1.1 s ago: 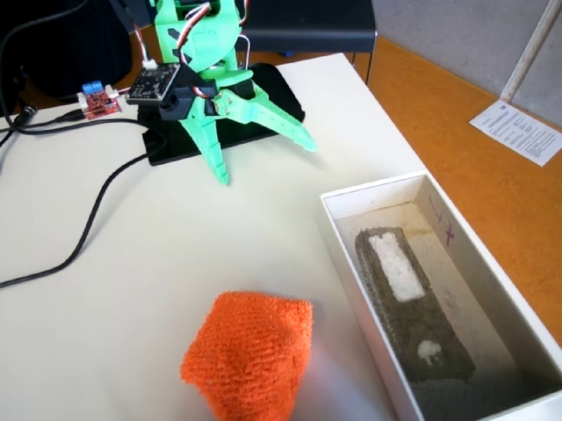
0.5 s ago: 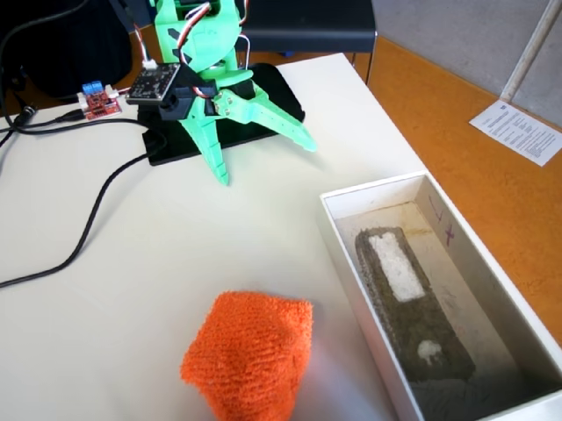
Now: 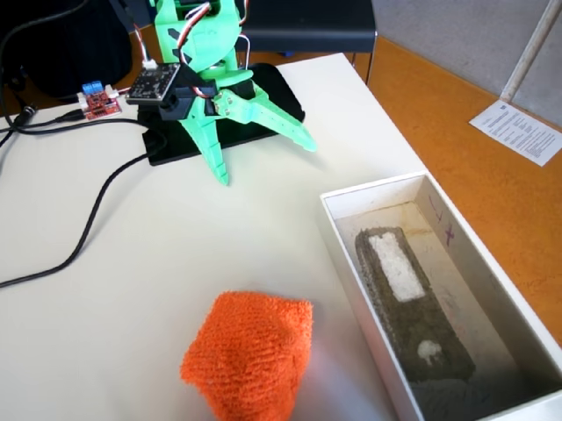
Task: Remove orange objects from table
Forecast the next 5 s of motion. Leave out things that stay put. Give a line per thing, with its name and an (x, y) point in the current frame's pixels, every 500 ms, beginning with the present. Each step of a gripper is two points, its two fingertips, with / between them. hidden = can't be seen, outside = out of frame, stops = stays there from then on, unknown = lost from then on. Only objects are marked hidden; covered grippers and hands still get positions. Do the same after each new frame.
fuzzy orange sock: (250, 358) (250, 358) (250, 358) (250, 358) (250, 358) (252, 360) (220, 376) (381, 176) (457, 101) (442, 144) (430, 179)
green robot gripper: (226, 185)/(315, 150) (226, 185)/(315, 150) (226, 185)/(315, 150) (193, 258)/(317, 209) (159, 332)/(319, 269) (193, 379)/(333, 310) (206, 391)/(252, 367) (327, 204)/(359, 182) (386, 133)/(418, 109) (385, 171)/(413, 152) (385, 202)/(409, 186)

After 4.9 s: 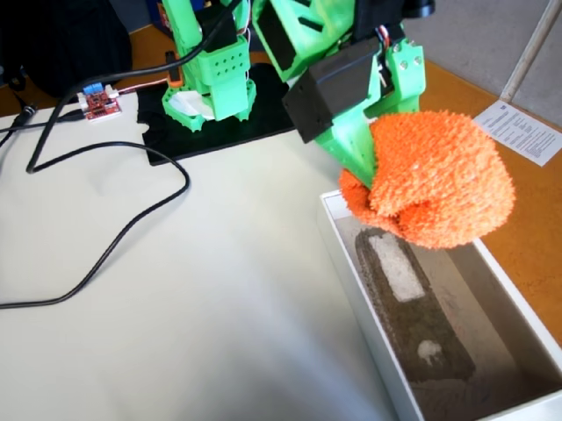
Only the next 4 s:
green robot gripper: (385, 202)/(409, 186) outside outside outside (226, 217)/(330, 164) (209, 187)/(303, 151) (213, 185)/(306, 152) (218, 185)/(312, 148) (222, 185)/(316, 145)

